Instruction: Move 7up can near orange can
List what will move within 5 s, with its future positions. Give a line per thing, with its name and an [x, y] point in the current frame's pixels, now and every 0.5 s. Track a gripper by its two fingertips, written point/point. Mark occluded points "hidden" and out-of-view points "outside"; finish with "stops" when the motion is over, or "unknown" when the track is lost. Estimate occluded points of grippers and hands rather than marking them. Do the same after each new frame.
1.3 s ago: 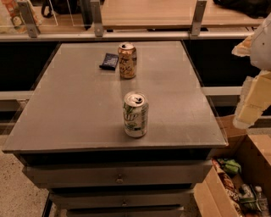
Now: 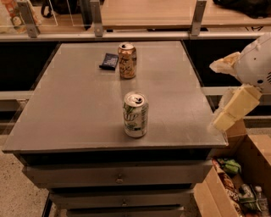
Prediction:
silver and green 7up can: [136, 114] [136, 114] [136, 114] [136, 114] [135, 114] [134, 114] [135, 111] [144, 100] [152, 88] [158, 75] [158, 66]
robot gripper with cream fingers: [212, 130]/[211, 67] [182, 135]/[187, 72] [152, 139]/[162, 77] [135, 141]/[150, 83] [123, 141]/[140, 89] [117, 137]/[133, 95] [119, 127]/[133, 98] [130, 111]/[142, 89] [139, 97]/[151, 79] [145, 82]/[157, 68] [145, 72]/[156, 60]

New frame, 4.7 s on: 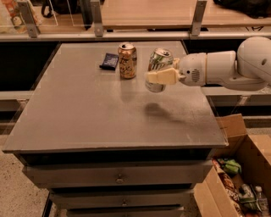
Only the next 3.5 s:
silver and green 7up can: [159, 70] [157, 63] [155, 62] [154, 62] [151, 62] [149, 66] [147, 69] [145, 72]
robot gripper with cream fingers: [146, 77]/[158, 64] [144, 69]/[156, 58] [142, 69]/[154, 56] [141, 69]/[153, 55] [139, 70]/[150, 55] [137, 74]/[148, 58] [133, 77]/[145, 60] [130, 83]/[152, 56]

